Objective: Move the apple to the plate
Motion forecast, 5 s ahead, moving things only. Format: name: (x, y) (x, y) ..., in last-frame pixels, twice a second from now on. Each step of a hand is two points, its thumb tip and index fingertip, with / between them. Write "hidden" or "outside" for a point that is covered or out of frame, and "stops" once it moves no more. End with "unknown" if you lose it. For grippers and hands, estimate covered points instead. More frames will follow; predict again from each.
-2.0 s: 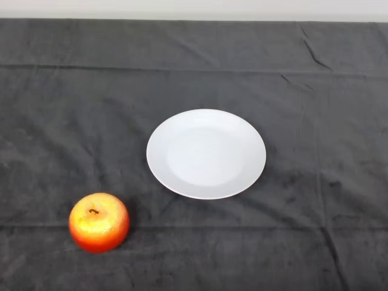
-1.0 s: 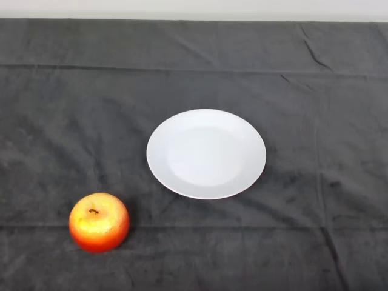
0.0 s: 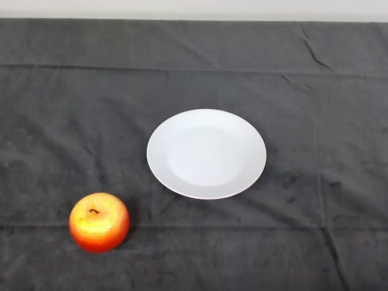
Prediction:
red and yellow apple: (99, 222) (99, 222) (99, 222) (99, 222) (99, 222) (99, 222) (99, 222) (102, 228) (105, 232) (105, 230) (102, 218)
black robot hand: outside outside (45, 242)/(0, 167) (85, 252)/(1, 156) (118, 268)/(30, 147) (129, 272)/(45, 150) (142, 281)/(69, 155) (144, 256)/(119, 189) (145, 252)/(129, 193) (145, 248)/(129, 192) (139, 236)/(127, 179)

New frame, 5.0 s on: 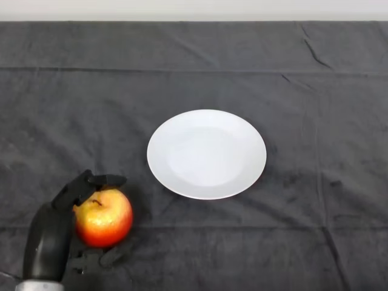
red and yellow apple: (102, 218) (107, 184) (130, 149) (150, 144) (163, 150) (167, 148) (212, 143) (208, 163) (190, 144) (195, 144) (203, 161)
black robot hand: (139, 236)/(127, 179) (147, 205)/(132, 147) (166, 172)/(155, 111) (181, 167)/(175, 111) (192, 172)/(187, 118) (196, 168)/(190, 116) (198, 184)/(155, 79) (190, 184)/(145, 76) (169, 181)/(115, 59) (137, 195)/(44, 79) (90, 213)/(0, 115)

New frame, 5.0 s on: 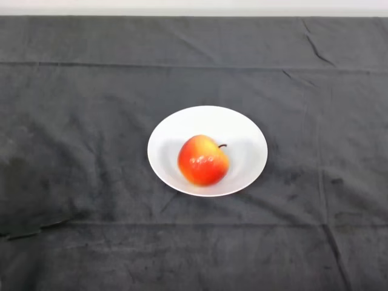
red and yellow apple: (203, 161) (201, 145) (186, 146) (200, 153) (200, 151) (188, 150) (198, 145) (191, 149) (193, 152) (193, 144) (191, 146)
black robot hand: (90, 213)/(0, 115) (45, 227)/(0, 142) outside outside outside outside outside outside outside outside outside

